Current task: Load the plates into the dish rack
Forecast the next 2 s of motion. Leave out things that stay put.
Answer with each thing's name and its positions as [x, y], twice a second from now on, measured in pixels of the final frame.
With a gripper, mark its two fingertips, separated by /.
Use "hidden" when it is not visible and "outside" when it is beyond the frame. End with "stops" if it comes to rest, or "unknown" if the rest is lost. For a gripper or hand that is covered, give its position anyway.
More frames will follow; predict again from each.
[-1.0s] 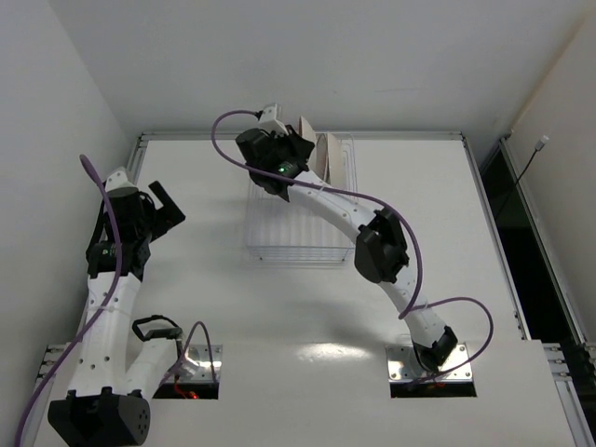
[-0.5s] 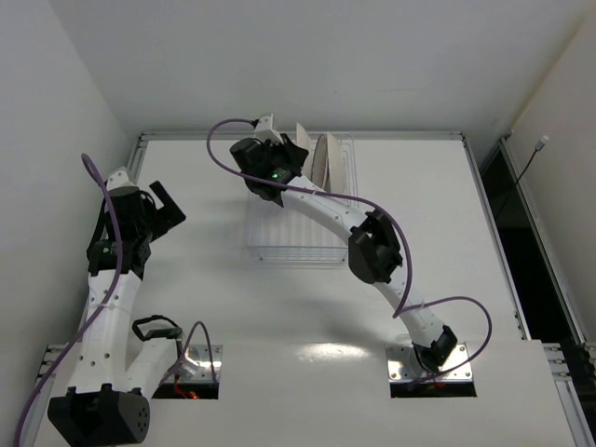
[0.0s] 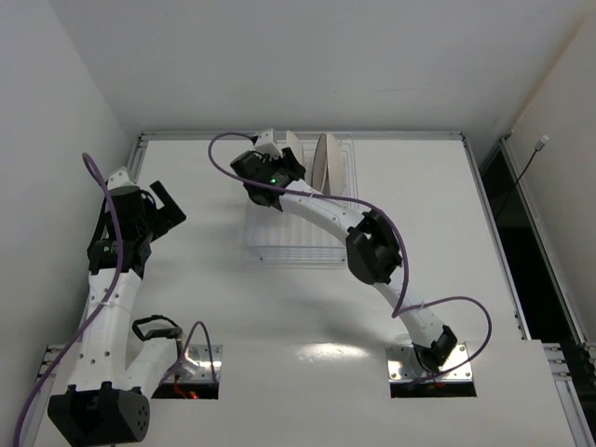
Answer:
robot's left gripper: [149, 227]/[178, 209] [150, 227]/[179, 209] [150, 228]/[179, 211] [152, 229]/[180, 212] [168, 228]/[196, 215]
robot's right gripper: [292, 169]/[303, 167] [288, 171]/[308, 168] [290, 156]/[322, 152] [306, 150]/[345, 144] [364, 202]/[403, 197]

